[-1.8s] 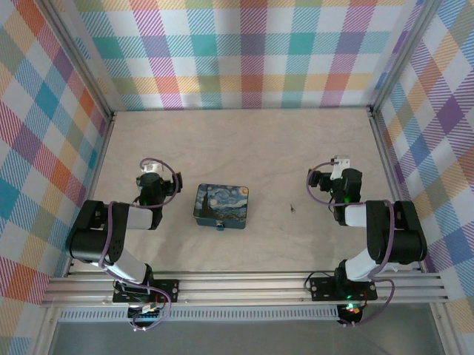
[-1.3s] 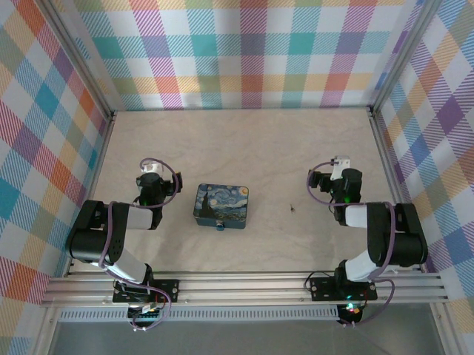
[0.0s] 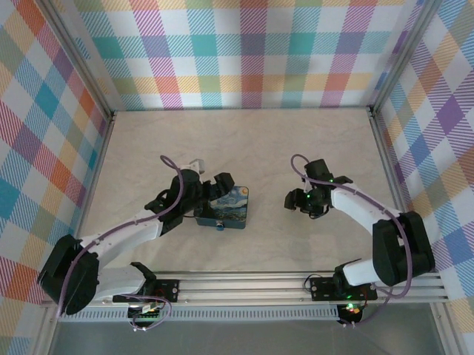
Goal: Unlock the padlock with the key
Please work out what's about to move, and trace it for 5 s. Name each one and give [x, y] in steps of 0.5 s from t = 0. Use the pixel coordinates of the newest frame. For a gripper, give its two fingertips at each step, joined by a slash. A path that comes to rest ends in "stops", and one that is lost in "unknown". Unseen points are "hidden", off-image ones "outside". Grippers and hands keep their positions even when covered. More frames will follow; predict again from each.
small metal key: hidden hidden hidden hidden hidden hidden [280, 192] [271, 182] stops
robot's left gripper: [212, 187]/[231, 179] [213, 185]/[232, 176] [211, 184]/[231, 176] [211, 184]/[231, 176] [209, 182]/[228, 174] [208, 181]/[228, 173] [219, 180]/[234, 171] [255, 175]/[267, 171] [269, 178]/[275, 177] [271, 179]/[271, 179] [270, 177]/[270, 177]
robot's right gripper: [288, 206]/[302, 210] [291, 212]/[299, 214] [291, 210]/[297, 211] [293, 211]/[295, 212] [292, 209]/[292, 209] [291, 209]/[291, 209] [281, 196]/[281, 196] [273, 187]/[273, 187] [272, 188]/[272, 188] [272, 190]/[274, 191] [272, 191]/[275, 189]

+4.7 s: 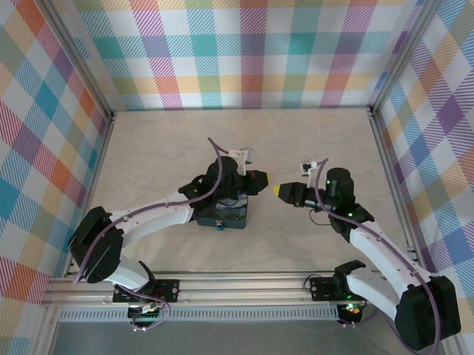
blue Starry Night tin box: [221, 206] [221, 206] [221, 206] [221, 206] [221, 206] [221, 206] [221, 206] [221, 206] [221, 206] [224, 205] [234, 189]
small metal key: [269, 183] [271, 186] [270, 185] [270, 184] [270, 184] [270, 184] [268, 186] [271, 188] [273, 189] stops
small blue padlock: [220, 226] [220, 226] [220, 226] [220, 226] [220, 226] [220, 226] [220, 226] [220, 226] [220, 226] [224, 225] [233, 208]
robot's left gripper: [269, 177]/[269, 177] [272, 179]/[272, 179] [273, 177]/[273, 177] [273, 176]/[273, 176] [274, 176]/[274, 176] [274, 175]/[274, 175] [271, 176]/[274, 176] [227, 168]/[242, 167] [208, 197]/[229, 200] [214, 195]/[235, 200] [224, 180]/[243, 185]

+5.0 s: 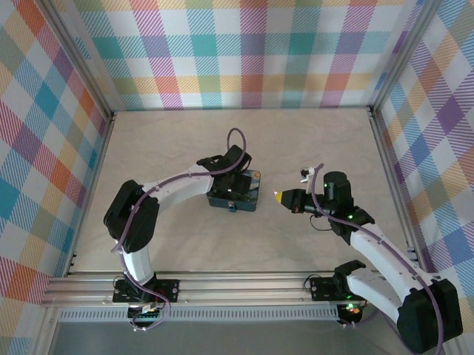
blue Starry Night tin box: [234, 189] [240, 184] [243, 181] stops
small metal key: [275, 192] [275, 194] [273, 195] [267, 190] [258, 181] [251, 175] stops
small blue padlock: [233, 208] [236, 202] [238, 200] [238, 200] [238, 200] [238, 200] [238, 200] hidden hidden hidden hidden
robot's left gripper: [224, 179]/[243, 185] [234, 170]/[251, 178] [223, 162]/[243, 170] [205, 195]/[224, 200] [213, 199]/[231, 202] [221, 203]/[237, 205] [226, 200]/[240, 202] [226, 198]/[239, 201] [227, 199]/[240, 203] stops
robot's right gripper: [277, 196]/[278, 196] [279, 198]/[279, 198] [277, 199]/[277, 199] [273, 198]/[274, 198] [258, 179]/[258, 179] [252, 178]/[253, 178] stops

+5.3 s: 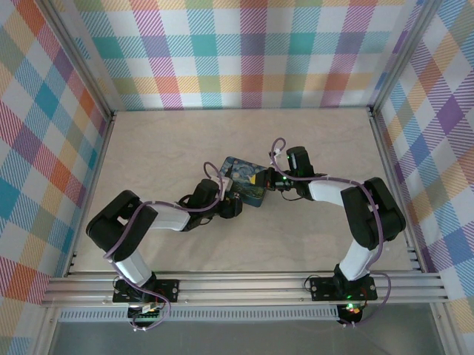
small metal key: [250, 177] [250, 177] [250, 177] [250, 177] [250, 177] [250, 177] [251, 177] [253, 178] [261, 192] [256, 208] [255, 206]
robot's left gripper: [228, 200]/[240, 203] [232, 198]/[241, 201] [234, 198]/[241, 200] [235, 198]/[244, 200] [240, 200]/[246, 202] [236, 198]/[244, 200] [237, 198]/[243, 199] [238, 200]/[242, 200] [242, 199]/[245, 199] stops
robot's right gripper: [252, 181]/[252, 181] [252, 181]/[252, 181] [252, 181]/[252, 181] [252, 181]/[252, 181] [252, 181]/[252, 181] [252, 181]/[252, 181] [252, 181]/[252, 181] [255, 181]/[255, 181] [264, 194]/[264, 194] [260, 211]/[260, 211] [258, 210]/[258, 210]

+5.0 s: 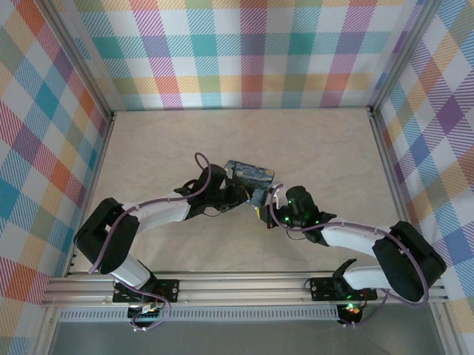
small metal key: [255, 206] [254, 206] [253, 206] [253, 205] [253, 204] [253, 204] [253, 203] [252, 202] [252, 201] [251, 200] [250, 197]
robot's right gripper: [258, 210]/[258, 210] [257, 210]/[257, 210] [256, 209]/[256, 209] [255, 207]/[256, 207] [256, 207]/[256, 207] [255, 207]/[255, 207] [255, 205]/[255, 205] [255, 203]/[255, 203] [254, 201]/[254, 201] stops

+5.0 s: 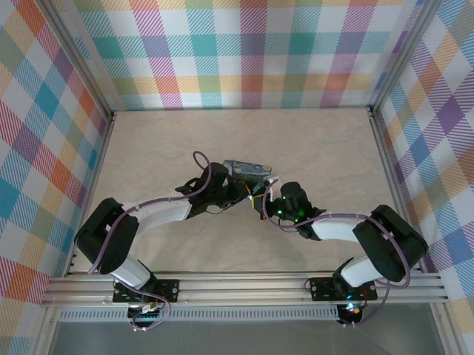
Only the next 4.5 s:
small metal key: [250, 197] [254, 202] stops
small blue padlock: [249, 197] [253, 202] [253, 206] [252, 204] [250, 204] [249, 204] [249, 204] [251, 203] stops
robot's left gripper: [246, 195]/[248, 194] [250, 200]/[252, 198] [251, 205]/[255, 203] [241, 208]/[251, 202] [239, 207]/[247, 200] [241, 206]/[247, 199] [245, 206]/[249, 200] [248, 202]/[249, 200] stops
robot's right gripper: [252, 199]/[252, 199] [256, 204]/[256, 204] [257, 209]/[257, 209] [256, 209]/[256, 209] [254, 208]/[254, 208] [252, 209]/[252, 209] [252, 209]/[252, 209] [253, 208]/[253, 208] [253, 207]/[257, 208] [261, 198]/[275, 200]

